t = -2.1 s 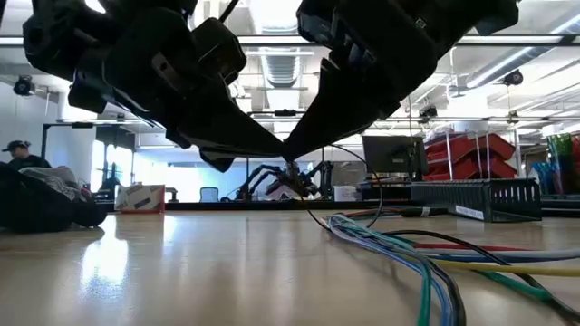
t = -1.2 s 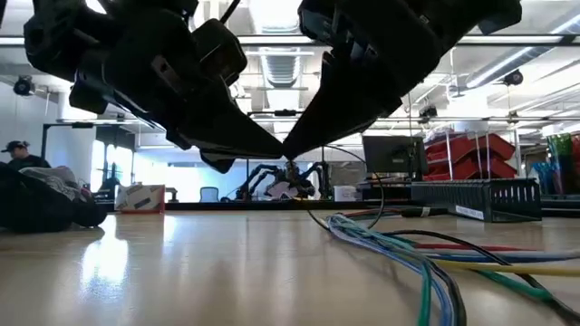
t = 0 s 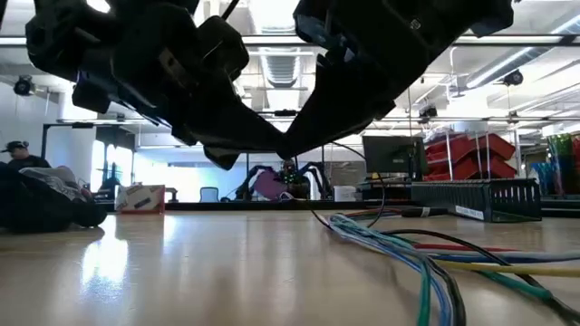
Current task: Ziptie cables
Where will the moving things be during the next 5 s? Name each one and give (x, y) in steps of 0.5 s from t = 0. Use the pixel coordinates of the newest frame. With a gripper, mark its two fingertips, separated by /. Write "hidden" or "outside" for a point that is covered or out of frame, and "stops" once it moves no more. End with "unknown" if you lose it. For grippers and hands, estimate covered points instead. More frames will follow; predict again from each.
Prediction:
multicolored cable bundle: (435, 254) (437, 254) (440, 254) (447, 247) (457, 236) (467, 224) (471, 217) (471, 217) (471, 217) (471, 231) (471, 239)
black zip tie: (333, 182) (336, 184) (339, 185) (325, 188) (301, 193) (277, 197) (267, 197) (266, 197) (258, 203) (261, 203) (264, 203)
left gripper: (286, 148)/(284, 143) (282, 155)/(279, 150) (277, 162)/(275, 157) (257, 154)/(254, 149) (225, 136)/(222, 131) (194, 118)/(190, 112) (292, 94)/(295, 78) (416, 175)/(416, 151) (392, 215)/(404, 192) stops
right gripper: (284, 159)/(278, 152) (295, 165)/(290, 158) (306, 170)/(301, 164) (333, 180)/(326, 174) (369, 194)/(361, 186) (406, 207)/(395, 199) (412, 208)/(401, 199) (418, 211)/(406, 201) (419, 211)/(407, 201) (431, 209)/(409, 200) (432, 212)/(410, 202)

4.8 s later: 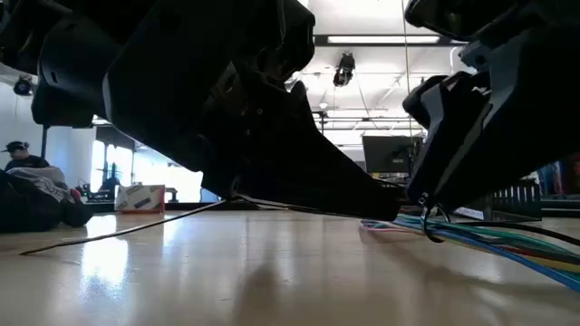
black zip tie: (263, 203) (265, 203) (271, 195) (270, 189) (244, 213) (237, 222) (237, 222) (239, 227) (240, 233) (241, 238) (243, 246)
left gripper: (395, 216)/(404, 192) (395, 216)/(405, 193) (401, 205)/(406, 191) (404, 201)/(407, 188) (407, 202)/(410, 191) (405, 202)/(408, 192) (402, 211)/(402, 198) (400, 213)/(403, 197) (397, 215)/(403, 197) (394, 216)/(403, 196) (384, 235)/(389, 225)
right gripper: (439, 208)/(411, 199) (421, 216)/(410, 206) (418, 223)/(405, 211) (417, 225)/(404, 212) (427, 230)/(409, 216) (426, 230)/(406, 215) (409, 222)/(397, 206) (410, 227)/(398, 212) (412, 232)/(398, 219) (413, 237)/(399, 225) (417, 240)/(401, 227)

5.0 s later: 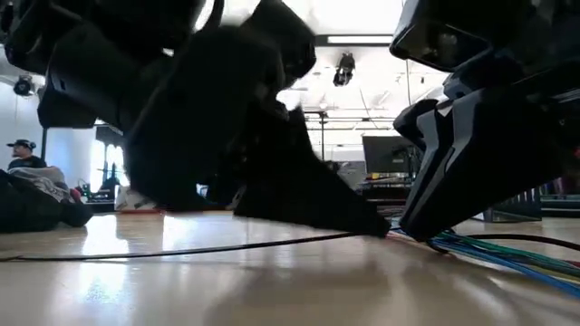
multicolored cable bundle: (471, 248) (473, 248) (473, 248) (485, 244) (490, 243) (491, 243) (491, 243) (491, 243) (458, 248) (440, 250) (412, 193)
black zip tie: (243, 246) (245, 245) (249, 243) (259, 234) (257, 214) (249, 252) (249, 252) (249, 251) (208, 249) (190, 246) (163, 125)
left gripper: (384, 235)/(389, 225) (404, 253)/(409, 244) (399, 251)/(403, 242) (357, 253)/(361, 244) (352, 232)/(355, 223) (440, 214)/(444, 201) (473, 257)/(477, 247) (458, 254)/(461, 244) (357, 252)/(361, 241) (324, 251)/(329, 240) (319, 191)/(321, 185)
right gripper: (417, 240)/(401, 227) (412, 241)/(398, 229) (415, 243)/(401, 230) (463, 247)/(445, 234) (486, 250)/(466, 237) (485, 251)/(464, 237) (479, 249)/(459, 235) (474, 247)/(455, 234) (500, 248)/(488, 239) (484, 213)/(468, 203) (424, 113)/(415, 106)

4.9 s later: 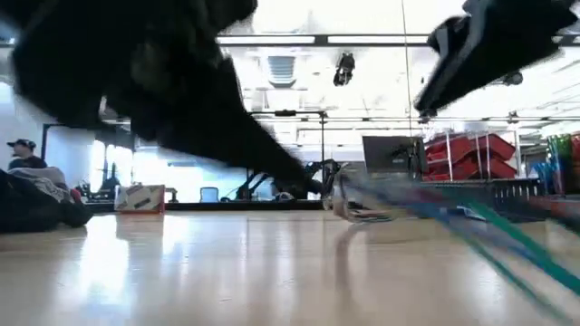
multicolored cable bundle: (440, 205) (301, 145) (241, 104) (273, 100) (295, 116) (292, 120) (274, 125) (253, 130) (276, 125) (294, 119) (295, 117)
black zip tie: (172, 154) (127, 11) (134, 0) (149, 20) (150, 11) (141, 2) (138, 2) (136, 2) (137, 2) (138, 2) (139, 9)
black slotted cable tray: (476, 200) (476, 200) (476, 200) (476, 200) (476, 200) (453, 200) (365, 175) (352, 198) (350, 203) stops
right gripper: (424, 113)/(415, 107) (421, 111)/(414, 105) (440, 133)/(433, 127) (453, 163)/(443, 159) (457, 179)/(432, 185) (452, 214)/(442, 212) (422, 191)/(411, 188) (410, 213)/(396, 209) (365, 206)/(354, 199) (354, 200)/(341, 186) (398, 192)/(380, 174)

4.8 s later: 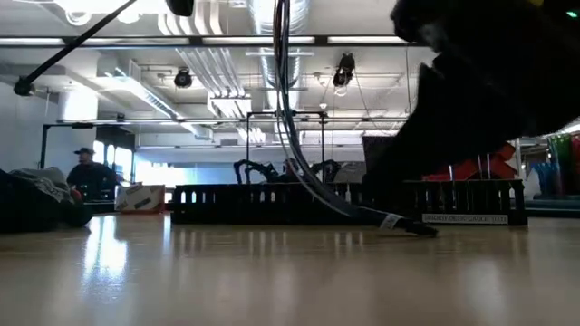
multicolored cable bundle: (288, 118) (305, 116) (323, 115) (340, 113) (344, 136) (343, 154) (345, 164) (336, 170) (326, 176) (315, 182) (307, 186)
black zip tie: (138, 2) (140, 20) (143, 38) (145, 56) (145, 89) (156, 112) (176, 117) (171, 119) (177, 137) (177, 194) (175, 230)
left gripper: outside outside outside (246, 22)/(246, 14) (256, 69)/(257, 61) (274, 95)/(276, 87) (290, 105)/(293, 98) (280, 126)/(283, 120) (266, 145)/(273, 138) (241, 167)/(259, 156) (218, 153)/(237, 137)
right gripper: (384, 205)/(365, 185) (419, 172)/(403, 157) (453, 139)/(441, 129) (488, 107)/(478, 101) (523, 155)/(515, 149) (539, 187)/(530, 182) (544, 202)/(525, 187) (494, 169)/(473, 156) (388, 123)/(379, 116) (326, 137)/(320, 130) (293, 154)/(288, 147)

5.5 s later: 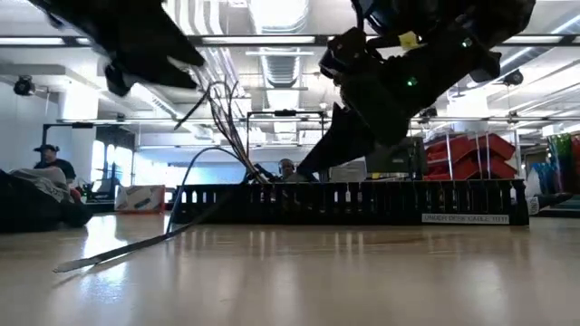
multicolored cable bundle: (304, 186) (304, 186) (304, 186) (304, 188) (304, 192) (305, 194) (305, 194) (305, 194) (305, 194) (305, 194) (304, 201)
black zip tie: (170, 235) (170, 235) (157, 234) (130, 229) (124, 223) (130, 228) (136, 232) (137, 234) (140, 236) (129, 153) (127, 178)
left gripper: (196, 87)/(203, 62) (232, 48)/(235, 14) (252, 129)/(264, 97) (222, 141)/(241, 91) (218, 136)/(242, 100) (207, 118)/(222, 79) (210, 138)/(219, 126) (202, 205)/(210, 198) (190, 214)/(198, 208) (202, 169)/(207, 164) (193, 186)/(198, 181)
right gripper: (304, 176)/(298, 169) (299, 173)/(294, 167) (300, 174)/(294, 167) (304, 179)/(298, 173) (313, 190)/(307, 183) (321, 197)/(315, 190) (321, 197)/(315, 190) (321, 197)/(315, 190) (321, 197)/(315, 190) (321, 197)/(315, 190) (326, 201)/(321, 195)

